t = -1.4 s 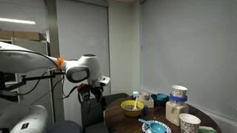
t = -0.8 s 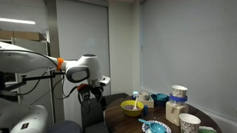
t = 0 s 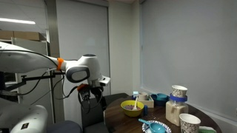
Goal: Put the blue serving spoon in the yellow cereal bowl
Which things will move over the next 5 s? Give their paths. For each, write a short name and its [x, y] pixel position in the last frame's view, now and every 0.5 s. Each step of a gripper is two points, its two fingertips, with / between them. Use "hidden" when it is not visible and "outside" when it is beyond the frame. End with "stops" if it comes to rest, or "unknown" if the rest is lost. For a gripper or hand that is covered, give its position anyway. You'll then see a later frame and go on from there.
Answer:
gripper: [104, 110]/[99, 102] [104, 110]/[99, 102] [106, 109]/[101, 102] [112, 113]/[106, 103] [113, 113]/[107, 103] [125, 110]/[121, 100] [137, 117]/[134, 105] [137, 120]/[137, 107] [136, 122]/[137, 109] [138, 125]/[139, 112] [140, 124]/[142, 117]

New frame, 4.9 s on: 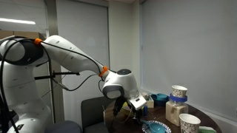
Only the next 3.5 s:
blue serving spoon: [155, 127] [156, 125] [157, 116] [146, 101] [133, 91] [128, 92] [129, 96] [130, 100]
gripper: [140, 125]/[141, 116] [142, 122]/[143, 120] [145, 116]/[145, 115] [135, 102]/[135, 101] [118, 93]/[118, 92] [114, 95]/[113, 94] [113, 101]/[113, 100] [118, 102]/[118, 102]

